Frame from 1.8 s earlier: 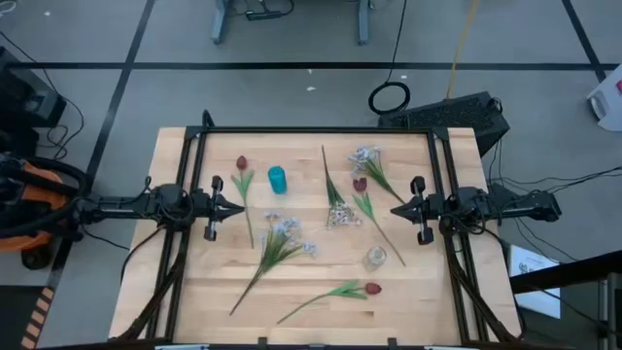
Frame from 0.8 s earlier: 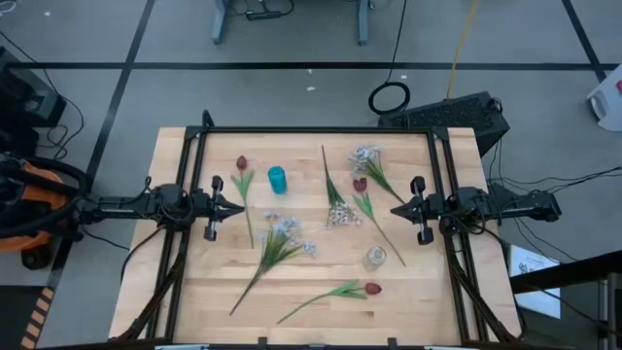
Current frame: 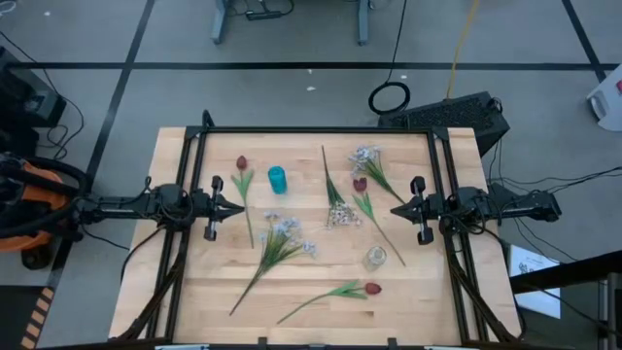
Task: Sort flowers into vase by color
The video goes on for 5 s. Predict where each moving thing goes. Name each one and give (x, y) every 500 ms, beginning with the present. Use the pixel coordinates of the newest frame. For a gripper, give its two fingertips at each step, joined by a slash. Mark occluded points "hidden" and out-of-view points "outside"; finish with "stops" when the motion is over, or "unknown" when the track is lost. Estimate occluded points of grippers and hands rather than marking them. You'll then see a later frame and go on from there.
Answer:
robot's left gripper: (244, 210)/(244, 211) (244, 210)/(244, 211) (244, 210)/(244, 211) (244, 208)/(244, 210) (244, 208)/(244, 209) (245, 208)/(244, 210) (243, 206)/(243, 206) (244, 196)/(244, 196) (247, 181)/(247, 181) (261, 181)/(260, 184) (273, 188)/(273, 190)

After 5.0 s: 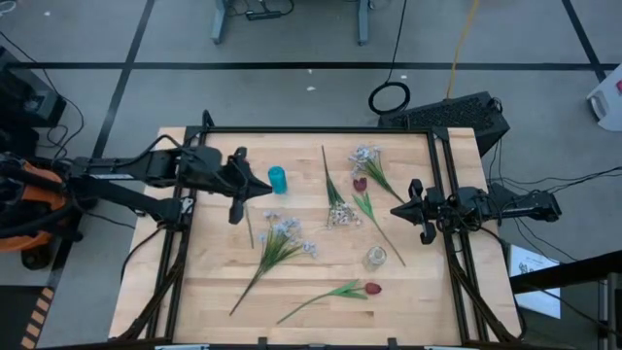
robot's left gripper: (273, 188)/(273, 190) (276, 190)/(276, 192) (275, 184)/(275, 186) (264, 193)/(265, 195) (243, 193)/(244, 194) (237, 198)/(249, 202) (237, 203)/(251, 208) (234, 205)/(248, 209) (238, 200)/(250, 202) (244, 202)/(247, 203) (244, 205)/(244, 205)
robot's right gripper: (391, 211)/(391, 211) (402, 189)/(402, 189) (401, 169)/(401, 169) (373, 183)/(373, 183) (368, 178)/(368, 178) stops

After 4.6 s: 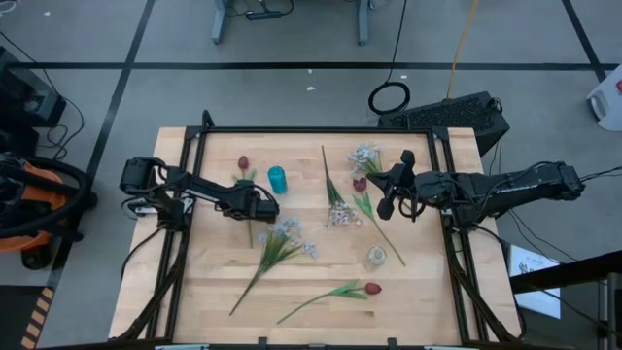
red tulip: (246, 200) (248, 202) (246, 221) (244, 230) (253, 234) (273, 233) (289, 226) (278, 205) (256, 162) (253, 148) (255, 153)
robot's left gripper: (244, 203)/(246, 203) (243, 207)/(243, 207) (244, 225)/(244, 225) (235, 229)/(235, 229) (241, 246)/(242, 246) (270, 231)/(270, 232) (290, 229)/(290, 230) (273, 203)/(273, 203) (248, 166)/(248, 166) (250, 151)/(250, 151) (249, 155)/(249, 155)
robot's right gripper: (366, 176)/(366, 176) (366, 176)/(366, 176) (366, 176)/(366, 176) (364, 182)/(364, 182) (347, 218)/(347, 218) (322, 234)/(322, 234) (295, 239)/(295, 234) (300, 234)/(300, 224) (329, 216)/(330, 206) (343, 212)/(343, 201) (347, 199)/(349, 190)

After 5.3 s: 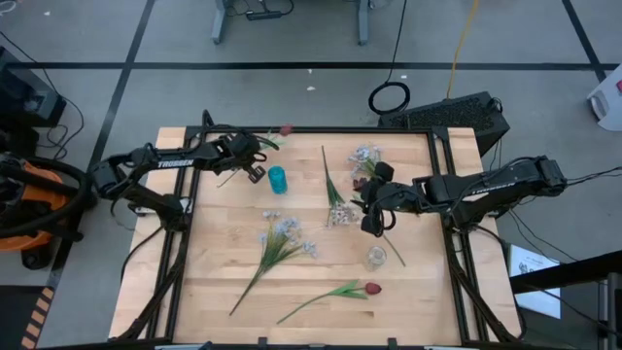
red tulip: (376, 220) (376, 220) (376, 220) (376, 220) (376, 220) (376, 220) (376, 220) (376, 220) (375, 218) (374, 210) (364, 190)
robot's left gripper: (253, 158)/(253, 158) (253, 163)/(254, 165) (246, 160)/(250, 165) (254, 157)/(259, 161) (252, 165)/(258, 170) (257, 179)/(262, 185) (259, 186)/(264, 192) (260, 185)/(265, 191) (260, 185)/(265, 191) (260, 185)/(265, 191) (274, 185)/(278, 192)
robot's right gripper: (352, 201)/(354, 191) (364, 208)/(367, 199) (367, 208)/(371, 200) (375, 208)/(380, 200) (369, 213)/(374, 206) (369, 219)/(374, 212) (371, 222)/(375, 216) (371, 223)/(376, 217) (373, 220)/(373, 220) (372, 213)/(372, 213) (360, 194)/(360, 194)

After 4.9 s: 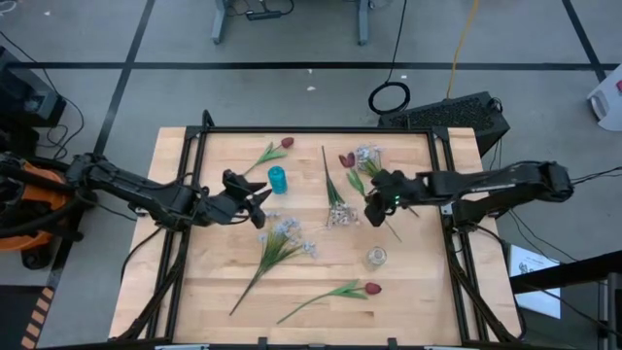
red tulip: (368, 196) (350, 171) (341, 167) (332, 174) (329, 175) (328, 176) (328, 176) (328, 176) (328, 176) (327, 176) (309, 172)
robot's left gripper: (269, 184)/(273, 190) (293, 189)/(297, 196) (309, 185)/(314, 197) (318, 185)/(323, 201) (321, 185)/(326, 201) (324, 186)/(326, 197) (324, 189)/(326, 195) (334, 192)/(335, 198) (329, 190)/(331, 197) (330, 193)/(330, 194) (309, 189)/(309, 189)
robot's right gripper: (365, 199)/(365, 199) (348, 176)/(348, 176) (335, 176)/(335, 176) (327, 185)/(327, 184) (324, 185)/(324, 185) (324, 185)/(324, 185) (324, 185)/(324, 185) (324, 185)/(324, 185) (324, 185)/(324, 185) (324, 186)/(324, 186) (324, 187)/(325, 178)

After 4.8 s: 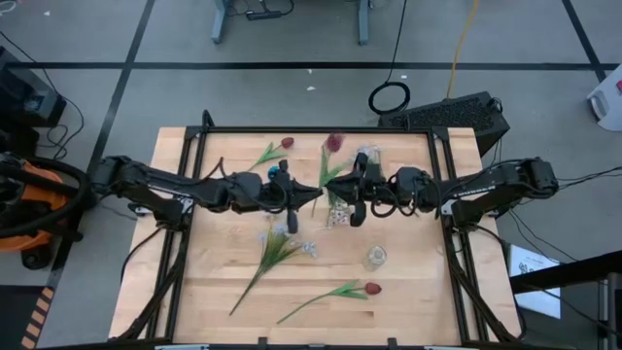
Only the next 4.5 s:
red tulip: (325, 176) (286, 167) (263, 151) (251, 148) (252, 158) (251, 161) stops
robot's left gripper: (322, 193)/(322, 193) (284, 178)/(284, 179) (257, 153)/(257, 154) (249, 155)/(249, 155) (251, 167)/(251, 168) (250, 167)/(251, 168) (248, 168)/(248, 169) (249, 167)/(250, 168) (242, 163)/(247, 168) (242, 150)/(247, 155)
robot's right gripper: (324, 182)/(325, 179) (323, 195)/(325, 182) (325, 215)/(325, 201) (329, 229)/(328, 215) (333, 244)/(331, 230) (335, 251)/(333, 236) stops

